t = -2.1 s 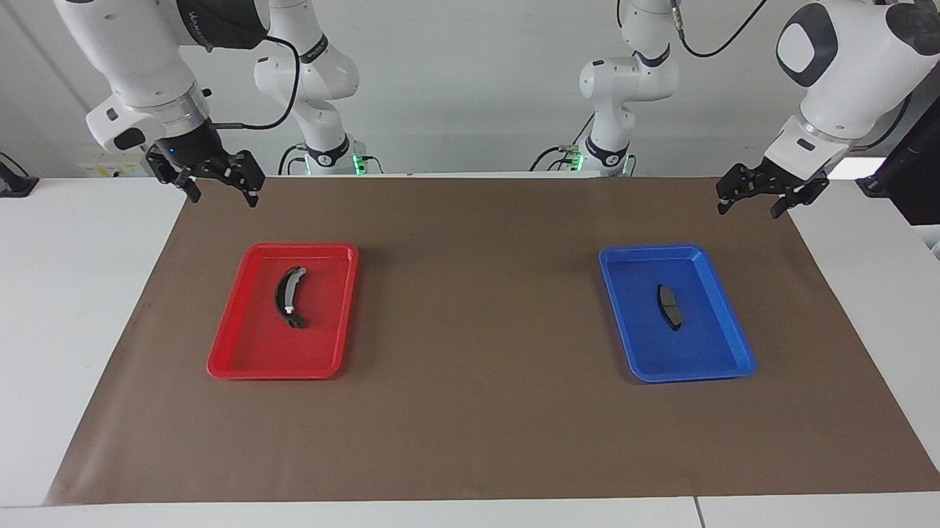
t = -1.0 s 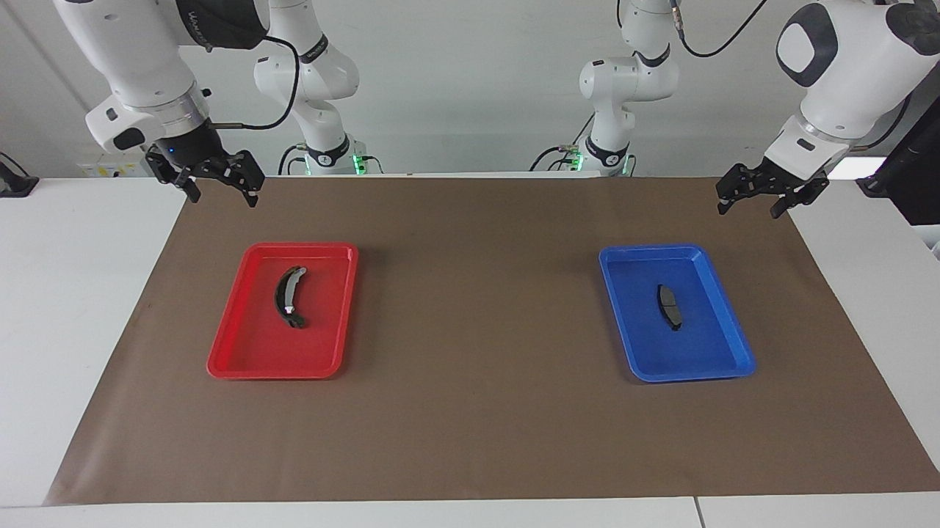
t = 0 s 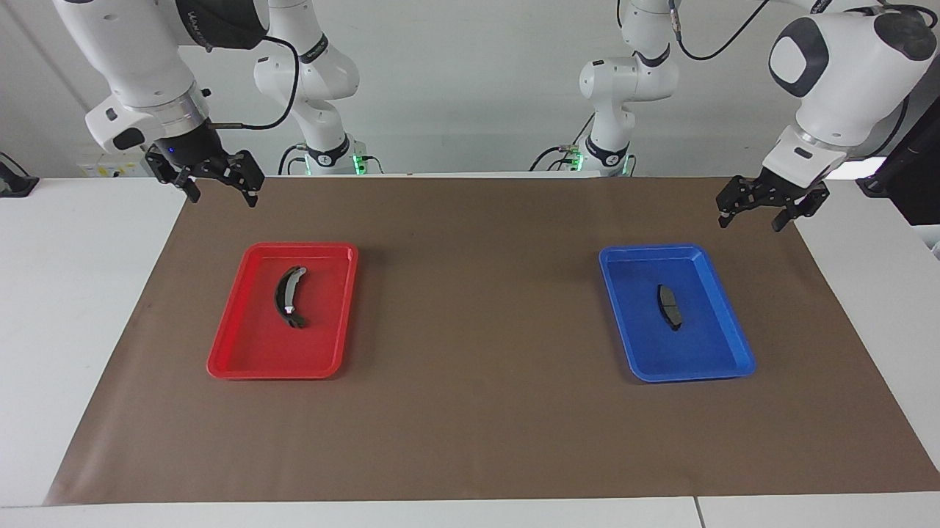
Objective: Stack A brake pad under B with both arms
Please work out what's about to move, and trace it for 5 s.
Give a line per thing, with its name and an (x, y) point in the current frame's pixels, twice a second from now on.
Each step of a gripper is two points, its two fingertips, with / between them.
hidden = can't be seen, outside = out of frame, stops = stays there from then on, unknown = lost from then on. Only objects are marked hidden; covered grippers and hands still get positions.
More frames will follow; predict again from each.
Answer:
small dark brake pad: (670, 307) (670, 307) (670, 307) (670, 307) (670, 302) (620, 299) (537, 302) (501, 308) stops
curved brake shoe: (291, 296) (291, 296) (291, 296) (291, 296) (291, 296) (290, 296) (289, 295) (291, 292) (341, 290) (409, 286) (475, 302)
robot's left gripper: (729, 223)/(778, 226) (701, 273)/(746, 275) (663, 304)/(702, 307) (660, 305)/(684, 305) (663, 299)/(679, 299) (604, 291)/(621, 291) (524, 299)/(540, 299) (484, 307)/(502, 308) (507, 299)/(547, 298) (632, 270)/(676, 268) (714, 224)/(761, 224)
robot's right gripper: (196, 198)/(250, 202) (197, 199)/(250, 203) (231, 248)/(279, 249) (262, 290)/(303, 286) (263, 302)/(302, 297) (266, 303)/(301, 298) (276, 301)/(294, 298) (271, 296)/(291, 294) (308, 288)/(329, 287) (389, 285)/(409, 285) (457, 303)/(476, 304)

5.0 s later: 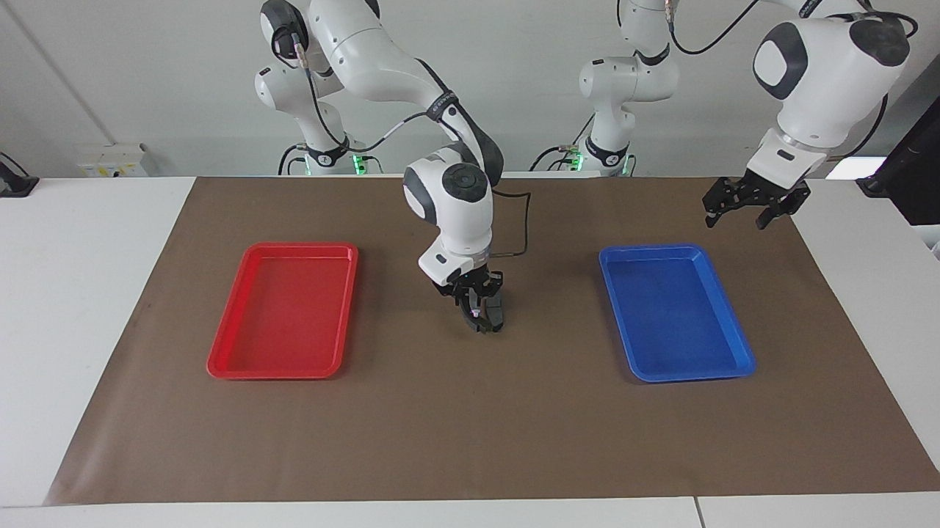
curved brake shoe: (476, 302) (491, 302) stops
robot's left gripper: (715, 223)/(762, 224) (736, 205)/(784, 206) stops
robot's right gripper: (458, 304)/(476, 304) (476, 303)/(495, 304) (476, 308)/(494, 308) (477, 308)/(495, 308) (476, 309)/(494, 309) (476, 310)/(496, 309) (461, 305)/(500, 305) (366, 296)/(412, 303) (247, 252)/(296, 261) (190, 195)/(241, 203) (190, 180)/(243, 187)

